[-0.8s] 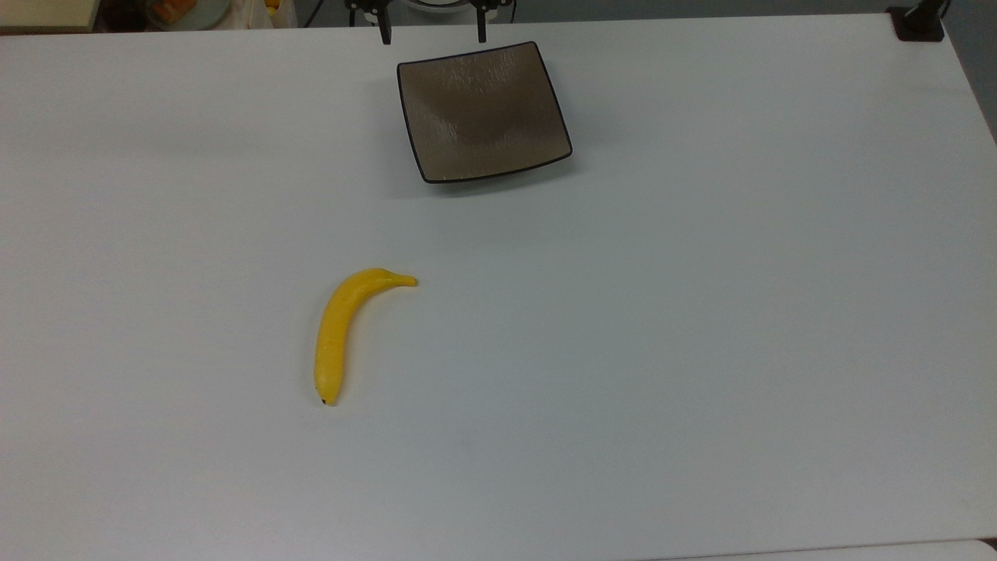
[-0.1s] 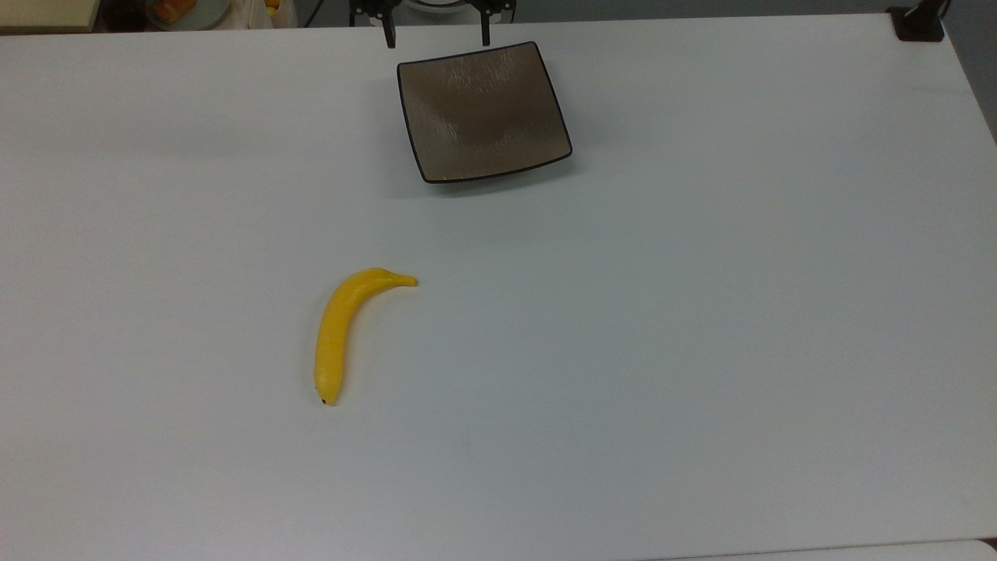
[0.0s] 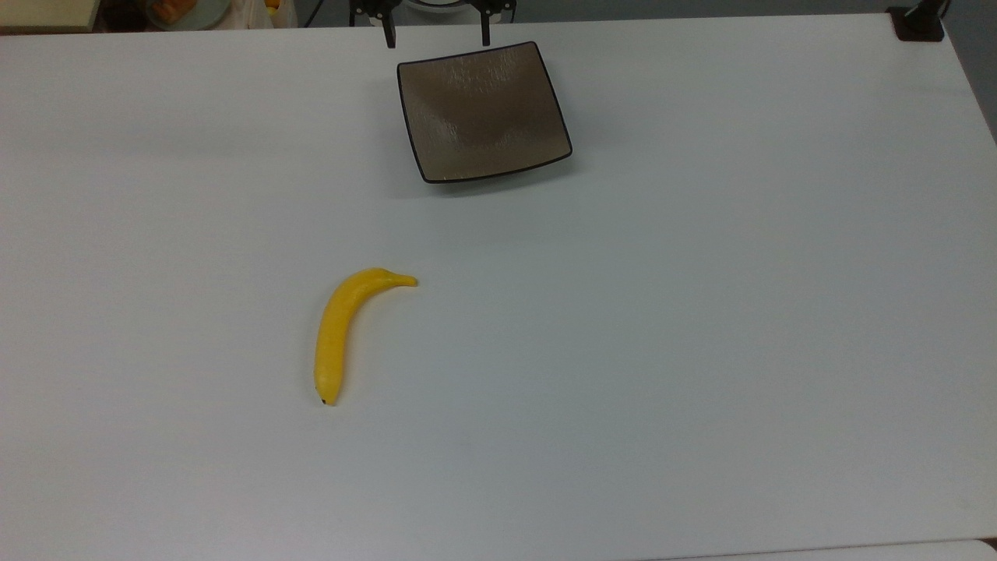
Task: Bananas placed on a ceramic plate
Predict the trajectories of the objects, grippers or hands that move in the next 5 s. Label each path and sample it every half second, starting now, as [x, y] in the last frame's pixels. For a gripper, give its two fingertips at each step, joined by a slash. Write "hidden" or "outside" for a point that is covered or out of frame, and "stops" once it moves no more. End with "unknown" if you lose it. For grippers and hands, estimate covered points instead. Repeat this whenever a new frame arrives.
yellow banana: [346, 319] [346, 319] [346, 319] [346, 319] [346, 319] [346, 319] [346, 319] [346, 320] [344, 304] [369, 206] [432, 113]
black two-finger gripper: [391, 47]/[486, 44] [387, 55]/[483, 53] [333, 114]/[424, 129] [297, 187]/[381, 214] [298, 261]/[374, 290] [303, 292]/[375, 320] [305, 307]/[369, 331] [317, 316]/[356, 331] [320, 301]/[350, 313] [345, 204]/[376, 217] [408, 113]/[439, 121]

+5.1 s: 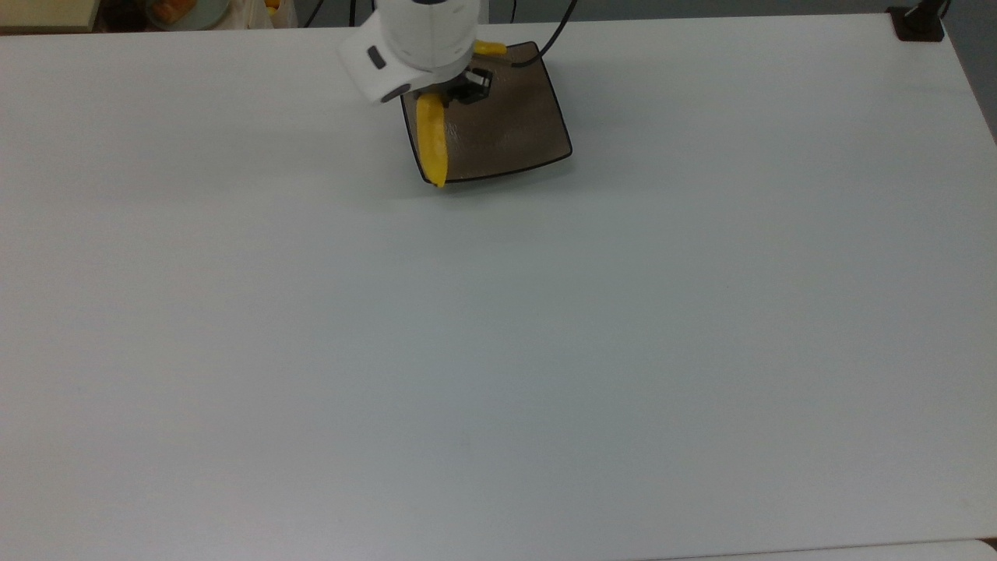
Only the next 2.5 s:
yellow banana: [442, 98] [463, 88] [475, 109] [481, 110] stops
black two-finger gripper: [418, 98]/[449, 106] [438, 89]/[469, 90] [425, 87]/[487, 90] [421, 38]/[503, 45] [408, 28]/[502, 33] [396, 42]/[492, 42]

